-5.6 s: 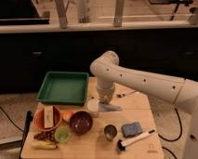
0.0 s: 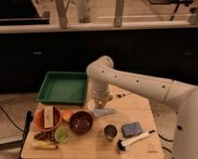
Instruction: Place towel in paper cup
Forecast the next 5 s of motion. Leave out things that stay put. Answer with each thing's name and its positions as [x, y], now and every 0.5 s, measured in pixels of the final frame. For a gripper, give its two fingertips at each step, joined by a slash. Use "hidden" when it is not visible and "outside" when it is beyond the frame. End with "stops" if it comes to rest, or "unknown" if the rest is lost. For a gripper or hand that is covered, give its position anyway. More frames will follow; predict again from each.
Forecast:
gray-blue towel: [103, 112] [103, 112] [103, 112] [103, 112] [103, 112] [102, 111] [100, 108] [98, 105] [99, 106] [100, 114] [101, 127]
robot's right gripper: [100, 108]/[97, 109] [100, 108]/[97, 109] [100, 108]/[97, 109] [100, 108]/[97, 109] [101, 108]/[96, 109] [99, 107]/[97, 107] [96, 104]/[95, 104] [96, 102]/[91, 103] [102, 100]/[85, 104] [104, 98]/[83, 103] [105, 98]/[84, 103]

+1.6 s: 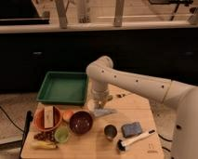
gray-blue towel: [103, 112] [103, 112] [102, 110] [100, 108] [98, 105] [99, 107] [100, 116] [101, 127] stops
robot's right gripper: [100, 108]/[97, 109] [101, 108]/[96, 109] [98, 107]/[97, 107] [96, 103]/[94, 104] [97, 101]/[90, 103] [103, 99]/[84, 104] [104, 98]/[84, 103] stops

